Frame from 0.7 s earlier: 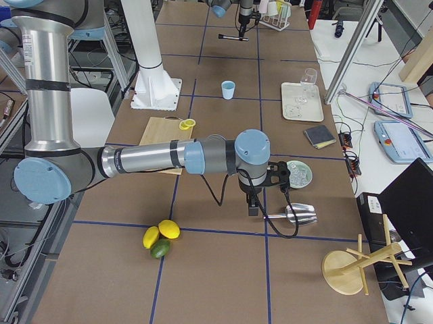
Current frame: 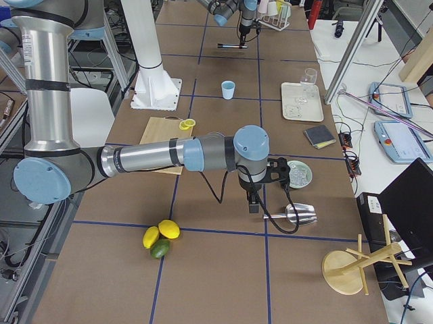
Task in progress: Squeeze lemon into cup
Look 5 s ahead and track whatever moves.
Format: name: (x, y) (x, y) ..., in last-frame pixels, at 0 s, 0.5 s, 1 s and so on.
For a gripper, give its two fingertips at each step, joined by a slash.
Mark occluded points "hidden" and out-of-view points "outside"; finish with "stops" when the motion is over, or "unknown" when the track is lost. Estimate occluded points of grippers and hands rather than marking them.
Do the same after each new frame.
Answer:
robot's left gripper: (240, 46)/(240, 49) (239, 48)/(239, 51) (240, 44)/(239, 52) (246, 33)/(245, 42) (256, 9)/(253, 17) outside outside stops
robot's right gripper: (251, 184)/(253, 208) (251, 183)/(253, 208) (252, 183)/(254, 207) (251, 184)/(253, 208) (248, 187)/(249, 211) (241, 198)/(240, 223) (239, 203)/(238, 227) stops

